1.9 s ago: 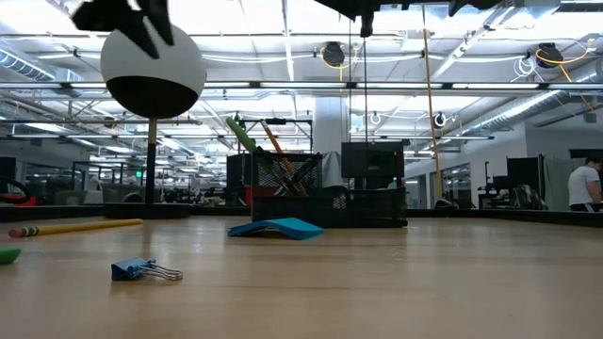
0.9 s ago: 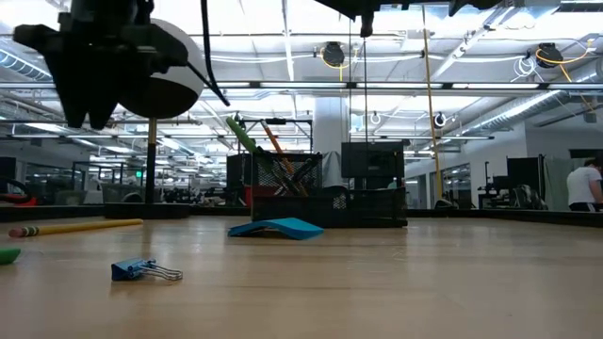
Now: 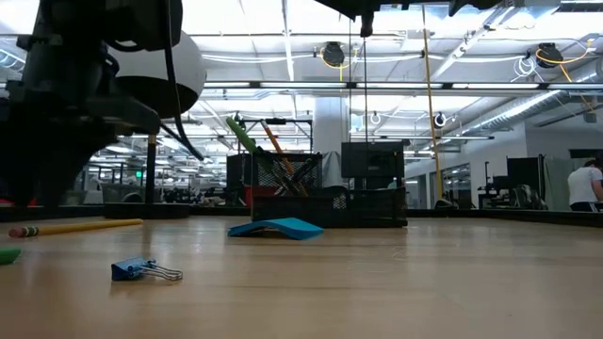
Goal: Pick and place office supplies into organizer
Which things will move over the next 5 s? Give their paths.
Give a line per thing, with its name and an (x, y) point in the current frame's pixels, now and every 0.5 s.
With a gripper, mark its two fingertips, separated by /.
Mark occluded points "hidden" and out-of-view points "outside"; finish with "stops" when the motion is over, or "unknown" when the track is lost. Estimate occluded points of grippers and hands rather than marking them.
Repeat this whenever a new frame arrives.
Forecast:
yellow pencil: (75, 227) (75, 227) (76, 227) (79, 227) (83, 225) (97, 214) (113, 192) (138, 157) (156, 111) (177, 61) (208, 19)
robot's left gripper: (21, 206)/(48, 209) (18, 238)/(48, 239) (30, 243)/(59, 243) (51, 242)/(53, 242) (50, 241)/(50, 241) (65, 222)/(65, 222) (81, 201)/(81, 201) (108, 162)/(108, 162) (128, 114)/(128, 114) (152, 59)/(152, 59) outside

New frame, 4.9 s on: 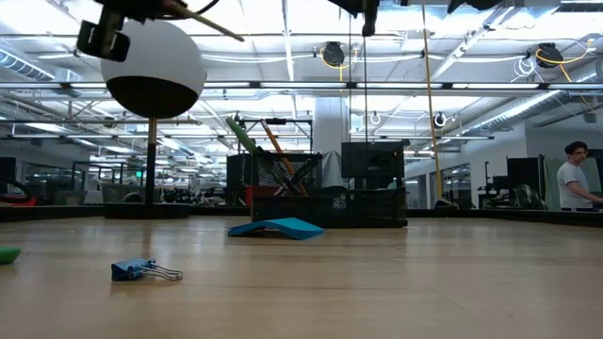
yellow pencil: (204, 21) (221, 10) (237, 0) hidden (300, 2) hidden hidden (329, 7) (321, 21) (303, 52) (303, 81)
robot's left gripper: (186, 9)/(186, 9) outside outside outside outside outside outside outside outside outside outside
robot's right gripper: outside outside outside outside outside outside outside outside (304, 8)/(304, 8) (287, 59)/(287, 59) (279, 105)/(279, 105)

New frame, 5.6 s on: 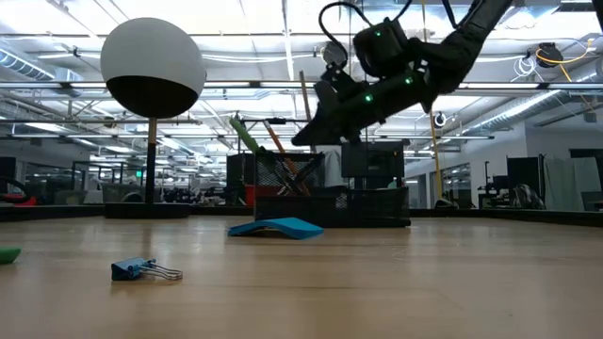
yellow pencil: (308, 114) (302, 142) (295, 158) stops
robot's left gripper: outside outside outside outside outside outside (207, 22)/outside (217, 28)/(209, 4) (238, 113)/(237, 100) (277, 105)/(277, 105) (283, 143)/(283, 143)
robot's right gripper: (297, 138)/(297, 138) (298, 134)/(300, 135) (295, 120)/(301, 126) (303, 61)/(309, 71) (308, 34)/(313, 46) (306, 29)/(310, 43) (307, 25)/(307, 44) (328, 57)/(328, 79) (324, 48)/(325, 73) (322, 35)/(322, 61) (336, 51)/(334, 77)

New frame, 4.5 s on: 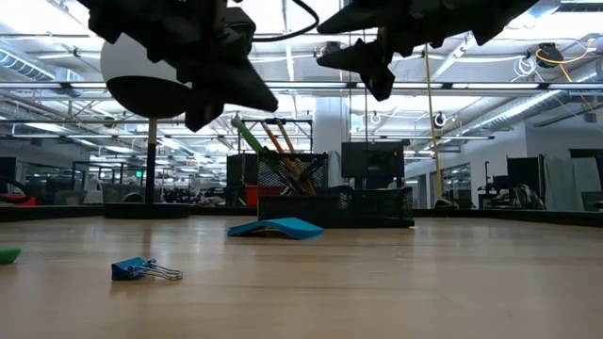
blue sticky note pad: (277, 228) (277, 228) (277, 228) (277, 228) (288, 230) (279, 234) (254, 237) (242, 239) stops
robot's left gripper: (277, 105)/(277, 105) (283, 143)/(283, 143) (260, 203)/(260, 203) (250, 212)/(250, 212) (260, 222)/(260, 222) (256, 236)/(256, 236) (217, 235)/(217, 235) (219, 226)/(219, 226) (231, 212)/(231, 212) (238, 164)/(238, 164) (217, 150)/(217, 150)
robot's right gripper: (322, 35)/(322, 61) (336, 51)/(334, 77) (336, 49)/(334, 75) (332, 40)/(330, 67) (332, 40)/(330, 67) (334, 44)/(332, 71) (359, 57)/(357, 88) (386, 65)/(379, 99) (375, 139)/(371, 167) (315, 149)/(314, 177) (316, 178)/(314, 202)

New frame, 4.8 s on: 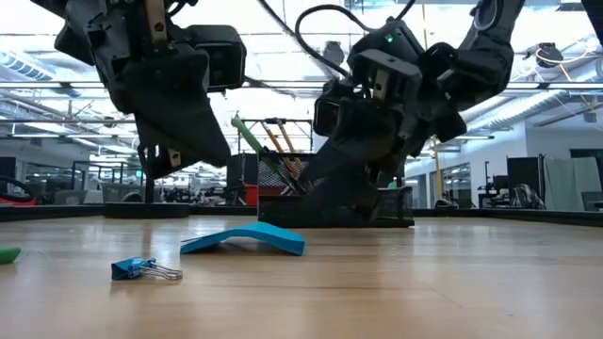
robot's left gripper: (226, 157)/(226, 157) (201, 137)/(201, 137) (198, 131)/(198, 131) (196, 158)/(196, 158) (215, 157)/(214, 157) (224, 158)/(224, 158) (228, 159)/(228, 159) (230, 175)/(230, 175) (218, 202)/(218, 197) (226, 243)/(228, 234) (239, 245)/(241, 235)
robot's right gripper: (315, 178)/(314, 203) (301, 169)/(299, 192) (259, 187)/(259, 212) (271, 199)/(271, 224) (270, 199)/(272, 222) (265, 183)/(267, 210) (265, 186)/(268, 211) (275, 201)/(277, 222) (275, 202)/(277, 224) (285, 216)/(288, 235) (308, 238)/(308, 256)

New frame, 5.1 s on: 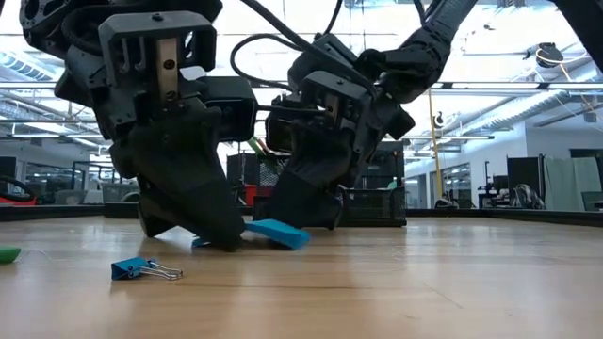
blue sticky note pad: (253, 234) (271, 222) (278, 203) (271, 156) (259, 92) (295, 91) (331, 89) (367, 88) (371, 117) (355, 138) (360, 155)
robot's left gripper: (239, 246)/(242, 235) (244, 246)/(247, 236) (245, 245)/(247, 236) (213, 224)/(215, 212) (189, 124)/(188, 114) (194, 69)/(195, 60) (182, 44)/(183, 36) (182, 38)/(183, 30) (189, 46)/(190, 39) stops
robot's right gripper: (311, 239)/(311, 257) (292, 207)/(291, 235) (290, 210)/(290, 212) (277, 174)/(277, 175) (260, 90)/(260, 90) (242, 69)/(242, 69) (248, 32)/(248, 32) (356, 81)/(356, 81) (365, 114)/(365, 114) (346, 135)/(346, 135) (350, 156)/(350, 156)

